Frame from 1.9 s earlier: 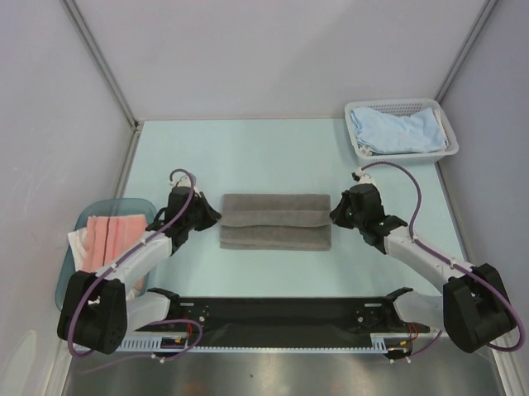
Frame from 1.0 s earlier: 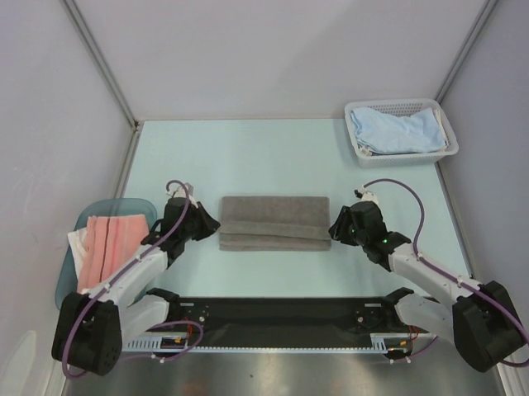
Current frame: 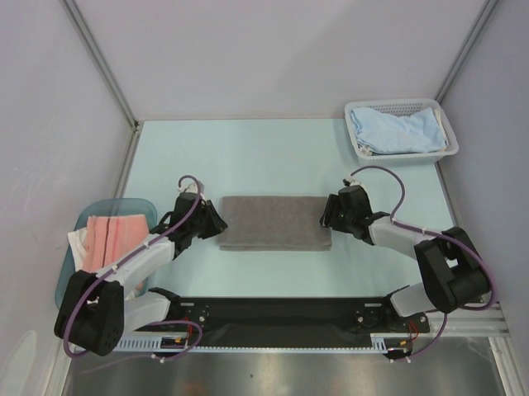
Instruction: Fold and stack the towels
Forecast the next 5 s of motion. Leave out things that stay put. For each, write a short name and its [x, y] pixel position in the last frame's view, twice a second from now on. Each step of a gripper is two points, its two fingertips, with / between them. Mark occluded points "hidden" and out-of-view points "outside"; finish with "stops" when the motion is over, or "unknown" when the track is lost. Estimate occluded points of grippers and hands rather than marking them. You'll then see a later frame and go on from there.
grey towel: [275, 224] [275, 224] [286, 212] [306, 182] [329, 153] [354, 137] [377, 125] [392, 124] [400, 127] [408, 129] [409, 130]
robot's left gripper: [222, 227]/[226, 225] [225, 226]/[228, 225] [224, 200]/[227, 200] [216, 213]/[218, 214] [213, 214]/[215, 215] [213, 215]/[215, 215] [212, 216]/[215, 216] [213, 216]/[215, 216] [213, 216]/[215, 217] [212, 216]/[215, 217] [175, 194]/[183, 191]
robot's right gripper: [321, 220]/[336, 224] [319, 221]/[322, 222] [328, 197]/[328, 197] [346, 147]/[346, 147] [371, 107]/[371, 107] [405, 102]/[405, 102] [431, 109]/[431, 109] [442, 109]/[442, 109] [450, 111]/[450, 111] [423, 104]/[451, 109] [312, 115]/[340, 116]

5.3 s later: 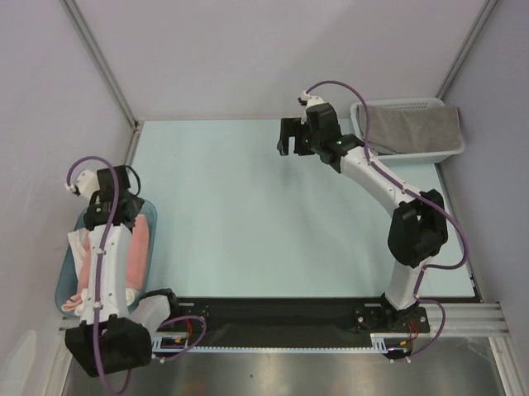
pink striped towel: [112, 256] [112, 256] [112, 256] [113, 253] [118, 219] [211, 115] [237, 155] [262, 195] [269, 205] stops
robot's left gripper: [125, 215]/[132, 206] [121, 240]/[124, 230] [116, 244]/[120, 233] [113, 232]/[113, 232] [111, 172]/[111, 172] [201, 115]/[201, 115] [259, 225]/[269, 225] [233, 197]/[245, 194] [227, 204]/[238, 200] [234, 206]/[244, 203] [233, 206]/[244, 202]
robot's right gripper: [279, 146]/[304, 144] [261, 172]/[284, 168] [266, 178]/[288, 174] [265, 178]/[287, 174] [266, 178]/[288, 174] [285, 161]/[309, 161] [317, 178]/[341, 184] [281, 194]/[302, 194] [265, 201]/[277, 201] [276, 207]/[279, 207] [267, 206]/[277, 206]

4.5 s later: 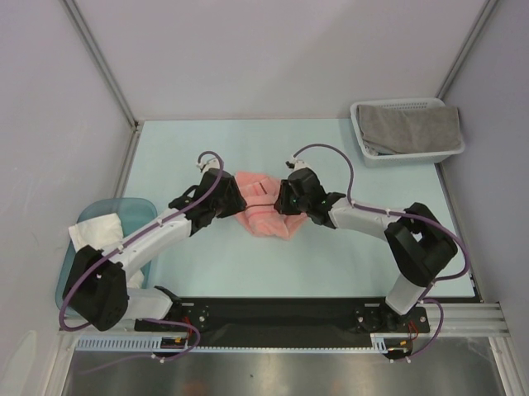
pink striped towel: [268, 205] [268, 205] [279, 209] [290, 213] [295, 215] [295, 215] [295, 215] [296, 209] [296, 190] [292, 178] [294, 199]
robot's left gripper: [234, 206]/[245, 203] [233, 206]/[244, 202] [235, 209]/[245, 205] [252, 191]/[262, 188] [267, 184]/[276, 184] [276, 192]/[286, 194] [281, 193]/[283, 193] [276, 182]/[276, 182] [252, 151]/[252, 151] [233, 146]/[233, 146] [223, 155]/[223, 155]
robot's right gripper: [275, 206]/[279, 206] [267, 206]/[276, 206] [293, 211]/[293, 211] [343, 227]/[343, 227] [355, 225]/[355, 225] [354, 224]/[354, 224] [354, 224]/[354, 224] [354, 220]/[354, 220] [358, 185]/[358, 185] [355, 150]/[355, 150] [359, 159]/[359, 159]

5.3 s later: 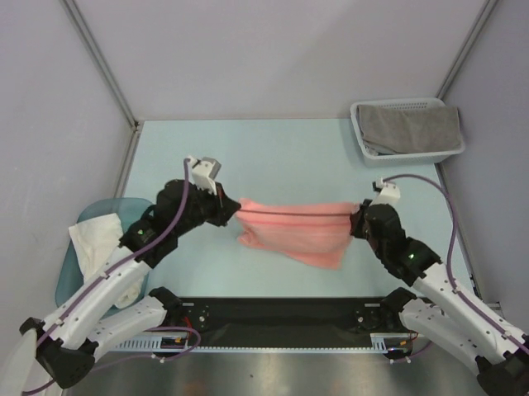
pink striped towel: [298, 231] [293, 247] [296, 247] [296, 247] [296, 247] [296, 245] [296, 222] [289, 184] [289, 173] [287, 165] [283, 165]
robot's left gripper: [239, 204]/[239, 204] [242, 228]/[242, 228] [243, 228]/[243, 228] [243, 228]/[243, 228] [244, 228]/[244, 228] [244, 228]/[244, 228] [238, 208]/[238, 208] [203, 145]/[203, 145] [160, 118]/[160, 118] [188, 54]/[188, 54] [237, 72]/[237, 72]
robot's right gripper: [353, 216]/[353, 216] [346, 238]/[357, 241] [354, 232]/[368, 237] [339, 226]/[352, 229] [332, 232]/[344, 234] [339, 231]/[339, 231] [350, 200]/[350, 200] [373, 123]/[373, 123] [442, 87]/[442, 87] [386, 44]/[386, 44] [329, 74]/[329, 74]

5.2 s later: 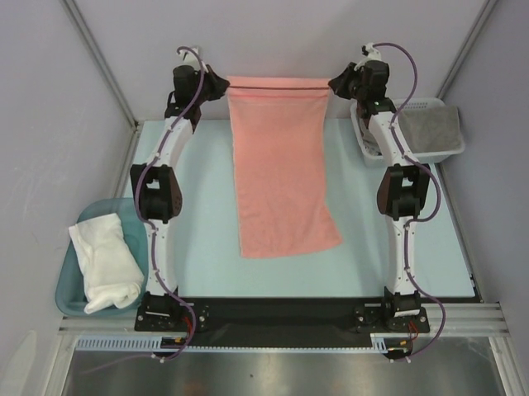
pink striped towel: [282, 168] [281, 162] [277, 153] [274, 156] [274, 170] [277, 187] [278, 198] [277, 195] [278, 200] stops
robot's left gripper: [228, 82]/[228, 82] [224, 81]/[224, 81] [209, 64]/[209, 64] [209, 65]/[209, 65] [212, 103]/[212, 103] [222, 135]/[222, 135] [219, 160]/[219, 160] [215, 151]/[215, 151] [225, 183]/[225, 183] [229, 200]/[229, 200] [232, 217]/[232, 217]
robot's right gripper: [330, 83]/[330, 83] [334, 74]/[334, 74] [325, 49]/[325, 49] [322, 62]/[322, 62] [321, 92]/[321, 92] [334, 115]/[334, 115] [329, 150]/[329, 150] [328, 143]/[328, 143] [329, 165]/[329, 165] [328, 183]/[328, 183] [326, 196]/[326, 196]

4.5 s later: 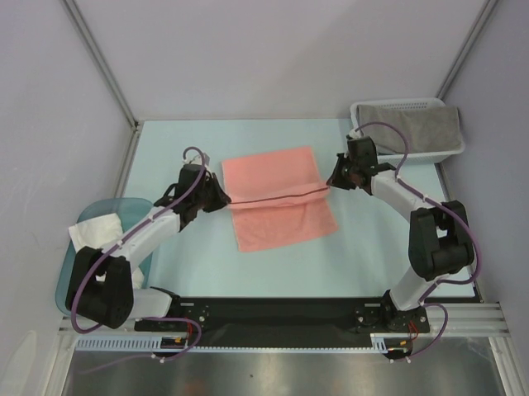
robot's left gripper: [229, 200]/[229, 200] [232, 217]/[232, 217] [229, 207]/[229, 207] [231, 223]/[231, 223] [234, 235]/[234, 235] [237, 243]/[239, 242] [242, 245]/[245, 245] [241, 244]/[247, 244] [236, 241]/[245, 240] [218, 192]/[226, 187] [220, 181]/[229, 176]
robot's right gripper: [328, 183]/[328, 183] [326, 196]/[326, 196] [331, 186]/[331, 186] [333, 200]/[333, 200] [333, 213]/[333, 213] [333, 215]/[336, 216] [336, 216]/[340, 217] [338, 212]/[344, 214] [334, 201]/[342, 203] [311, 147]/[319, 148] [308, 161]/[318, 162]

